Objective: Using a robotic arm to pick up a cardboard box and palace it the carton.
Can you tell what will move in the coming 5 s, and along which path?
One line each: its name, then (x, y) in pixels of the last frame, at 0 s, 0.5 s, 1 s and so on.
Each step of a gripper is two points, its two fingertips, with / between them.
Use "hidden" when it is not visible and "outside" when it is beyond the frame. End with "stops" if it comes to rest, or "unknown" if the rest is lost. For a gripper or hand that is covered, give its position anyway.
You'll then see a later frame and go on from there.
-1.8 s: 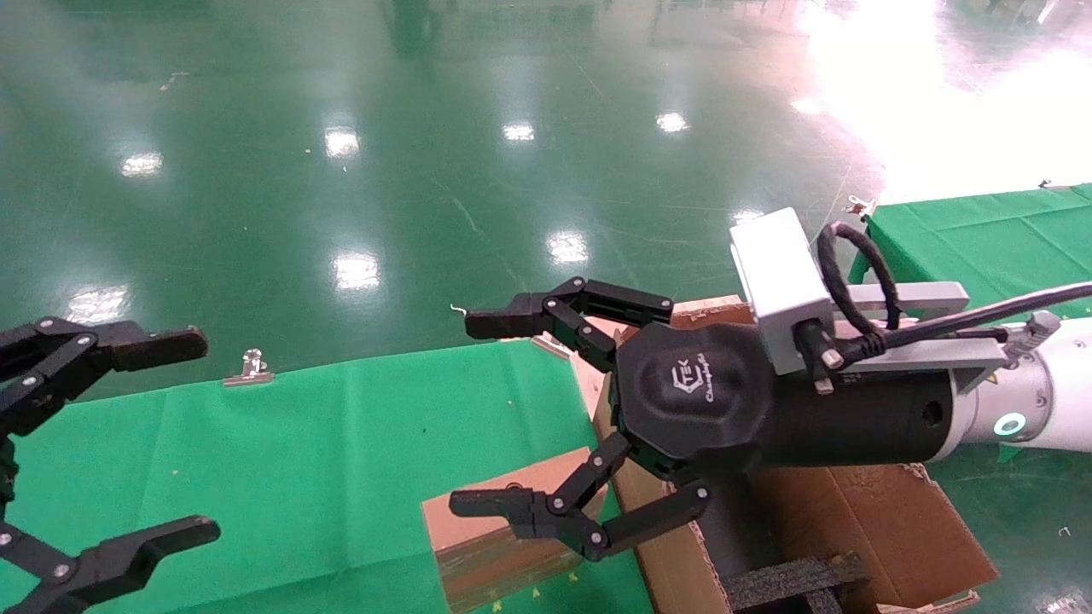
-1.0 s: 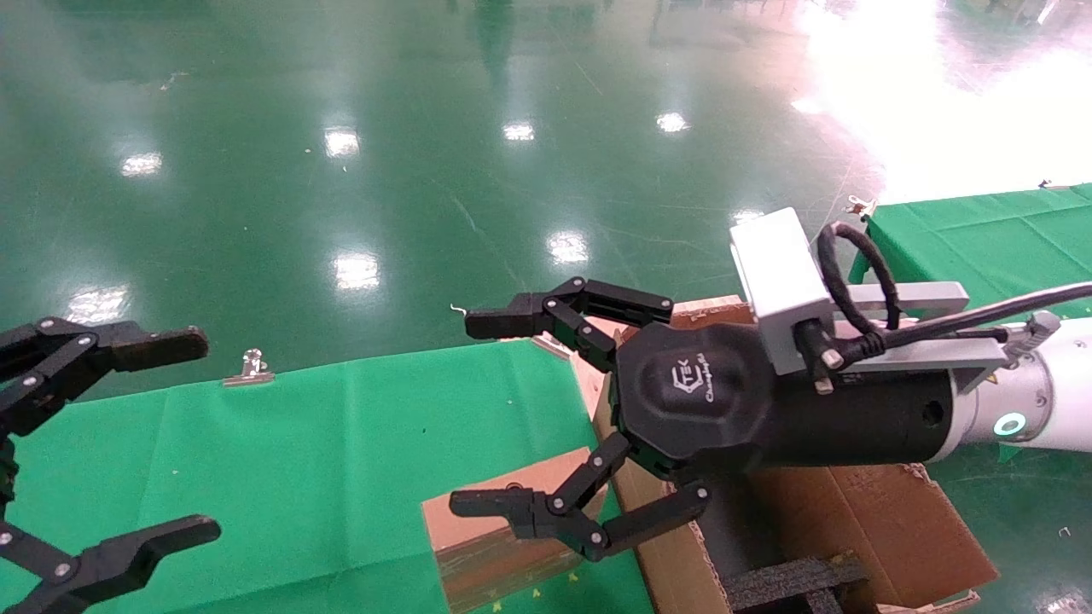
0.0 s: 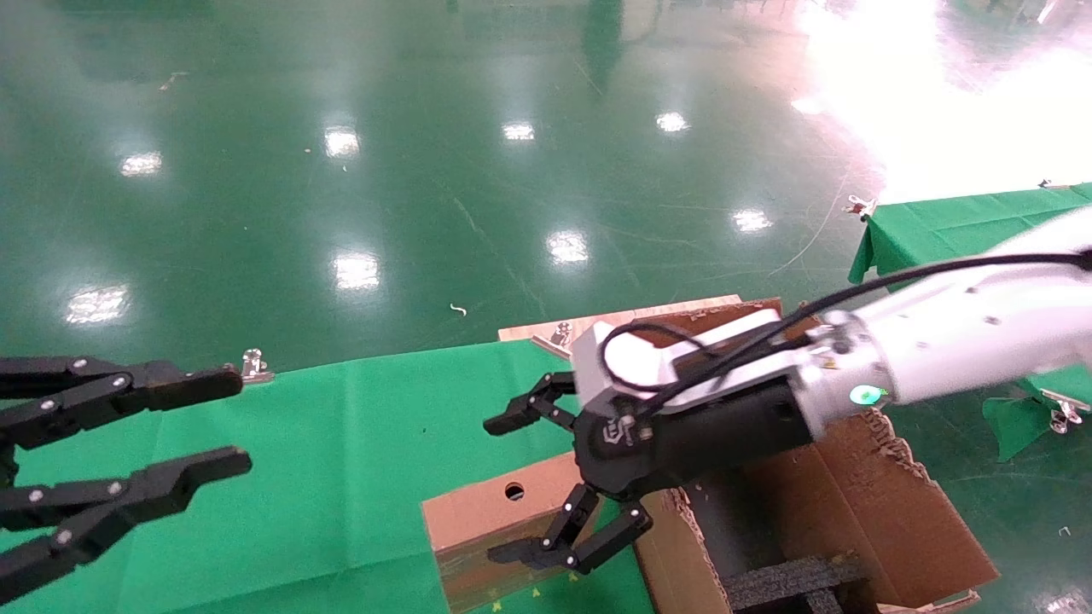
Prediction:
small brown cardboard box: (510, 530) (510, 530) (510, 530) (510, 530) (510, 530) (513, 539) (522, 457) (573, 335) (715, 295) (810, 362) (812, 377)
robot's left gripper: (112, 490)/(106, 405) (120, 456)/(117, 431) (120, 447)/(119, 439) (120, 453)/(118, 433) (114, 483)/(108, 409) (94, 525)/(85, 384) (77, 547)/(70, 374) stops
robot's right gripper: (497, 551)/(489, 450) (523, 548)/(502, 465) (553, 542)/(519, 470) (568, 537)/(530, 470) (565, 536)/(530, 475) (555, 529)/(534, 490) (547, 454)/(538, 431) (602, 304)/(595, 280) (757, 284)/(754, 260) (865, 357)/(863, 333) (861, 371)/(862, 349)

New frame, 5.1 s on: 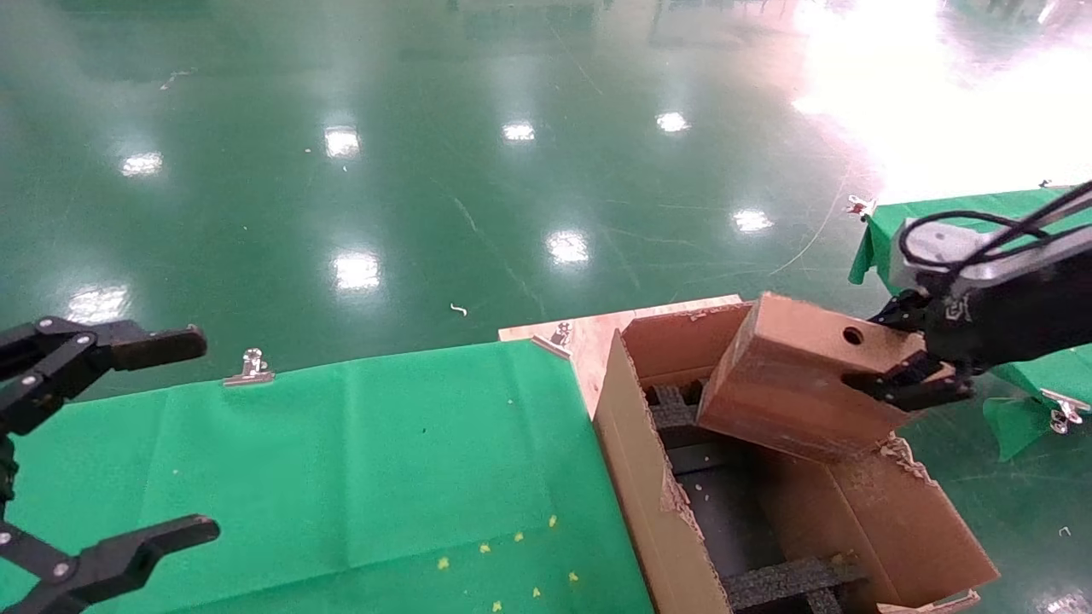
small brown cardboard box: (809, 377) (830, 390) (852, 403) (874, 416) (861, 436) (849, 454) (838, 464) (826, 474) (819, 483) (809, 493) (805, 495)
robot's right gripper: (859, 372)/(863, 352) (873, 407)/(887, 394) (893, 410)/(911, 401) (882, 412)/(900, 405) (873, 428)/(891, 423) (864, 450)/(883, 445) (851, 463)/(868, 459) (840, 477)/(855, 473) (826, 488)/(840, 485) (812, 501)/(825, 498) (808, 505)/(822, 501)

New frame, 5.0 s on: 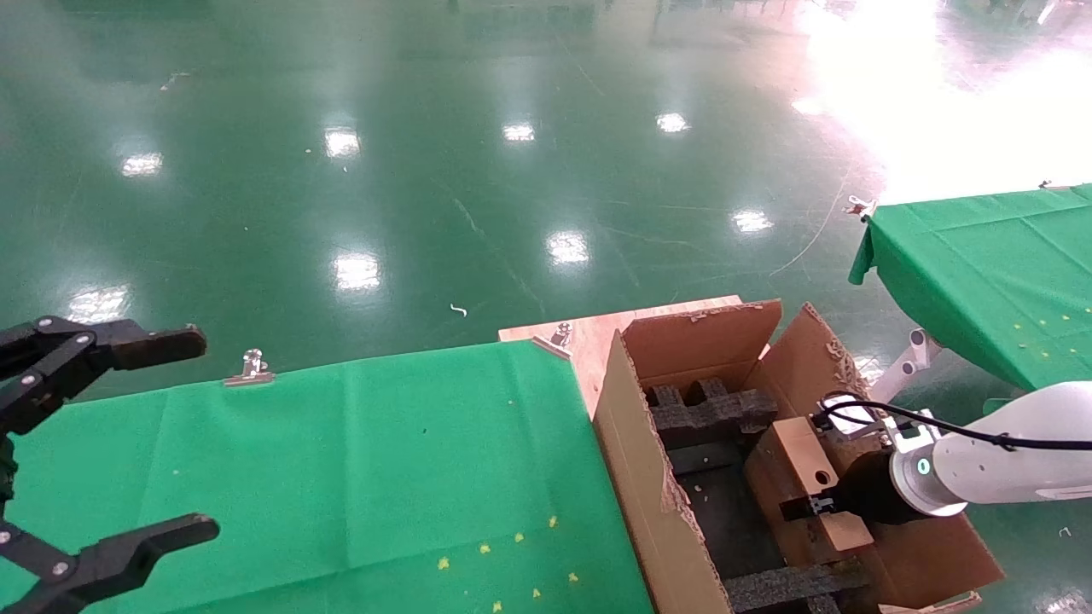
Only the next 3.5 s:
small brown cardboard box: (805, 495) (794, 483) (782, 495) stops
robot's right gripper: (808, 505)/(822, 501) (805, 490)/(833, 483) (762, 407)/(807, 394) (654, 315)/(706, 306) (618, 319)/(669, 307) (542, 357)/(587, 326) (478, 401)/(513, 341) (446, 449)/(466, 348)

